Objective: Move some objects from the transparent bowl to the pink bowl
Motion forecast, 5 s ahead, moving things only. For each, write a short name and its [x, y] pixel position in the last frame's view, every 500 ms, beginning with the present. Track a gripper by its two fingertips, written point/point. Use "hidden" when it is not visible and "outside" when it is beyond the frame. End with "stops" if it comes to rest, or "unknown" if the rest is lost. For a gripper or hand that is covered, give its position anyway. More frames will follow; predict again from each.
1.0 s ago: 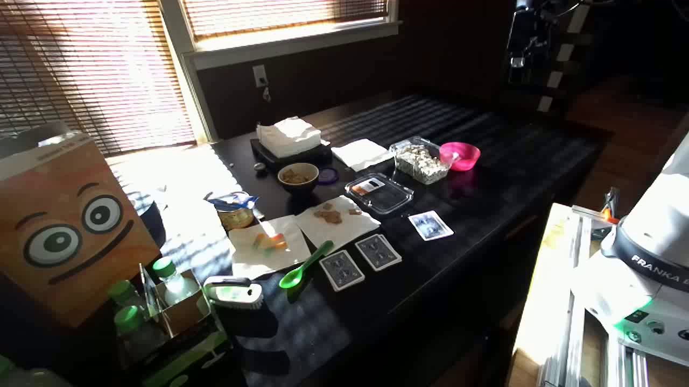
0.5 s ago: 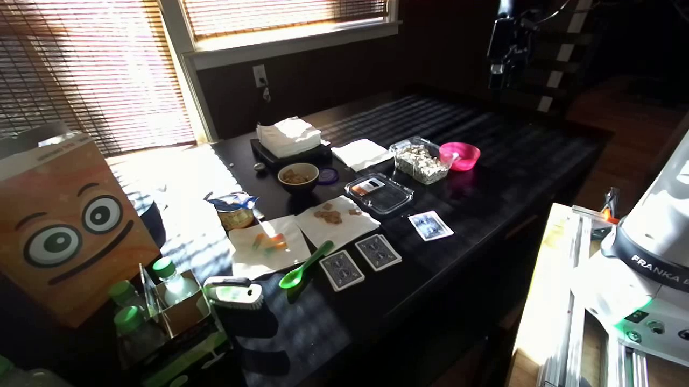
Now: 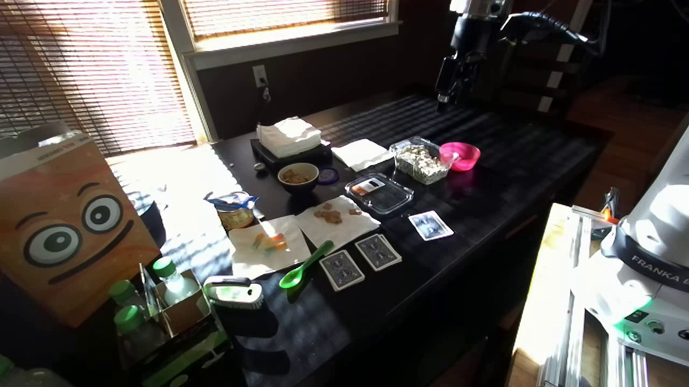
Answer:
gripper: [459, 105]/[441, 112] [450, 120]/[431, 129] [452, 130]/[426, 136] [440, 138]/[411, 142] [436, 146]/[407, 148] [435, 151]/[406, 151] [433, 153]/[405, 151] [434, 157]/[406, 155] [427, 159]/[411, 158] stops

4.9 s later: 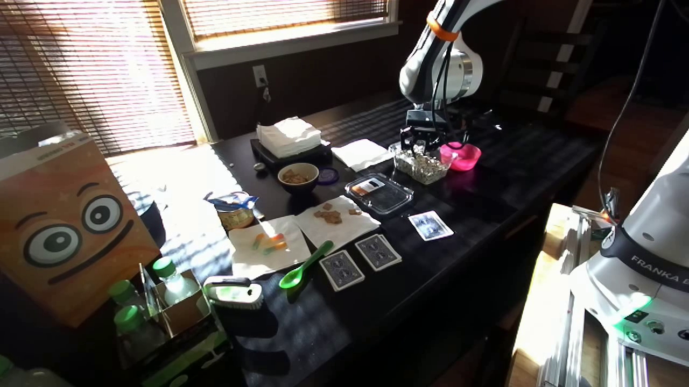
small white food piece: [421, 160] [423, 153] [426, 141] [440, 133] [455, 132] [458, 153] [458, 163] stops
gripper: [421, 160]/[415, 159] [424, 155]/[417, 155] [430, 143]/[423, 142] [441, 137]/[434, 136] [461, 135]/[453, 135] [462, 139]/[454, 138] [471, 139]/[448, 137] [474, 137]/[445, 135] [470, 132]/[441, 130] [459, 110]/[432, 111] [449, 105]/[428, 110]

